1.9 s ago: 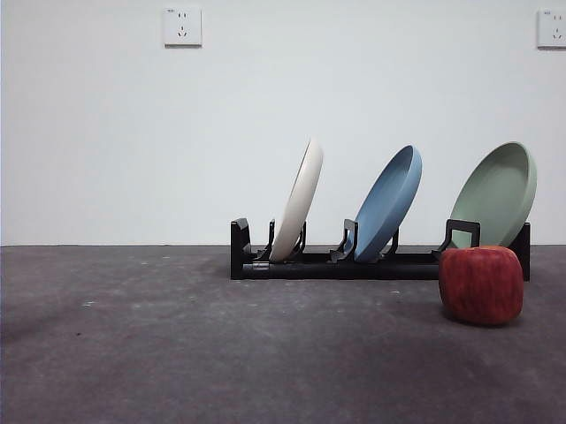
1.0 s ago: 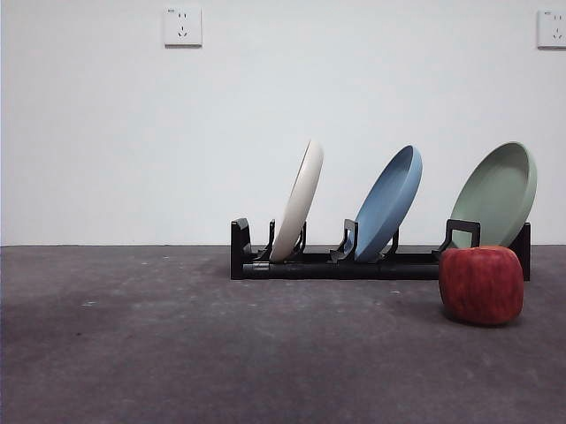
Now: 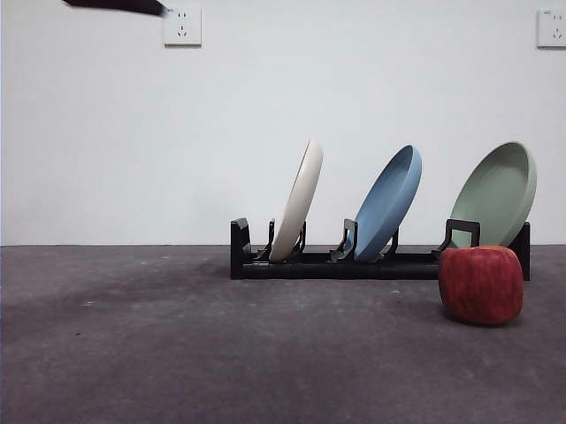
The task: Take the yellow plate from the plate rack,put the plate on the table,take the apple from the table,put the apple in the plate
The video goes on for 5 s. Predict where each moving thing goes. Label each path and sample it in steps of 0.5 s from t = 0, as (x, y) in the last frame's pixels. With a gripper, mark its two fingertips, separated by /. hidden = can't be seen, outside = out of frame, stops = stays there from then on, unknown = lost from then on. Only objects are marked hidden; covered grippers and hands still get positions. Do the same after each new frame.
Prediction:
pale yellow plate: (296, 201) (296, 201) (296, 201) (298, 199) (295, 137) (231, 61) (214, 194) (234, 303) (244, 313) stops
left gripper: (167, 14)/(199, 0) (273, 124)/(322, 100) (299, 158)/(334, 149) (316, 164)/(327, 162) (314, 99)/(320, 98) (265, 16)/(270, 21) (257, 182)/(261, 189) (278, 323)/(282, 335) (301, 319)/(315, 337) outside outside
right gripper: outside outside outside outside outside outside outside outside outside (471, 132)/(547, 161) (453, 213)/(531, 226)

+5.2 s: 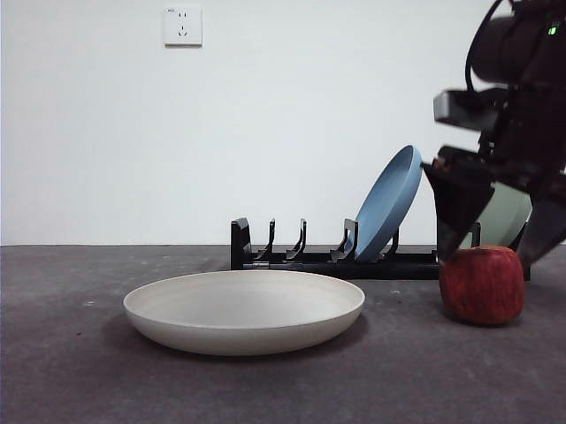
red apple: (481, 285) (481, 284) (461, 227) (323, 223) (285, 285) (283, 285) (277, 285) stops
right gripper: (441, 261)/(522, 265) (442, 283)/(522, 279) (424, 223)/(500, 217) (284, 217)/(359, 217) (248, 286)/(323, 279) (245, 284)/(323, 279) (251, 238)/(341, 247) (310, 125)/(401, 157) outside outside outside

